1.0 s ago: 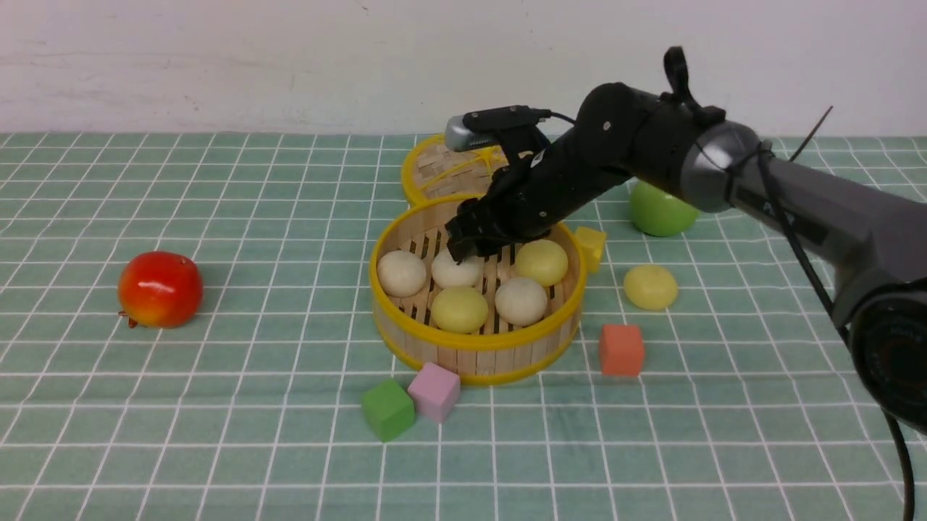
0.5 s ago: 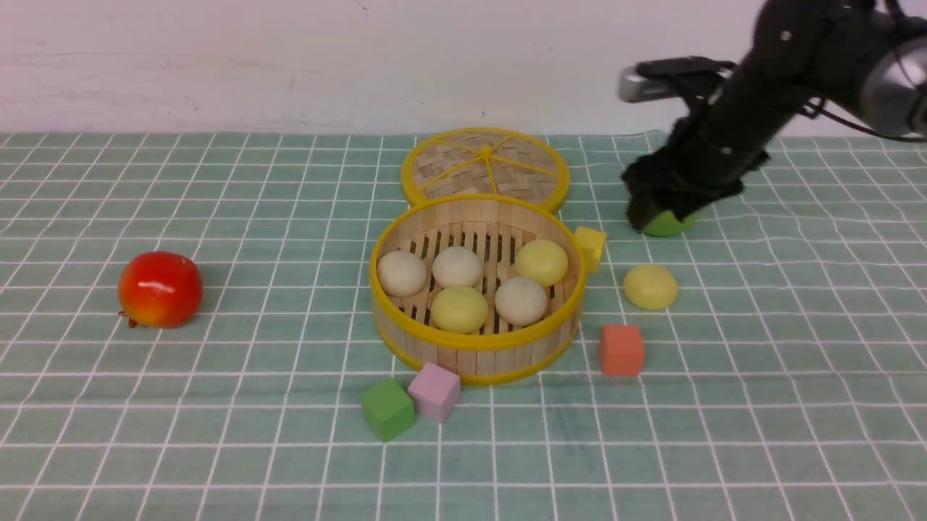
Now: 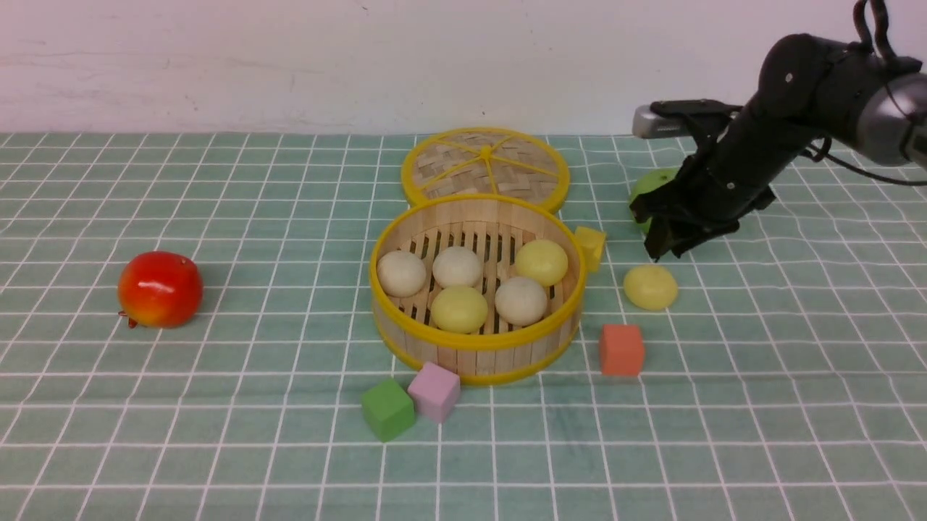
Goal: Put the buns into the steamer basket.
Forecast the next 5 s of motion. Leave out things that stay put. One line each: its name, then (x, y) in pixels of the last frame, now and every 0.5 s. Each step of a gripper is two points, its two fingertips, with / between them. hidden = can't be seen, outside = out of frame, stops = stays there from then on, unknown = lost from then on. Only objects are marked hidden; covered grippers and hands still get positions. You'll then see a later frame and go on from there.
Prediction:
yellow bun: (650, 287) (634, 248) (618, 209) (601, 171) (535, 202) (496, 228) stops
robot's right gripper: (649, 250)/(670, 247) (640, 274)/(663, 272) (649, 278)/(651, 278) (600, 156)/(601, 156) (497, 198)/(498, 198) (488, 213)/(509, 209) (603, 92)/(644, 86) (838, 62)/(838, 62) (862, 126)/(863, 126) outside outside

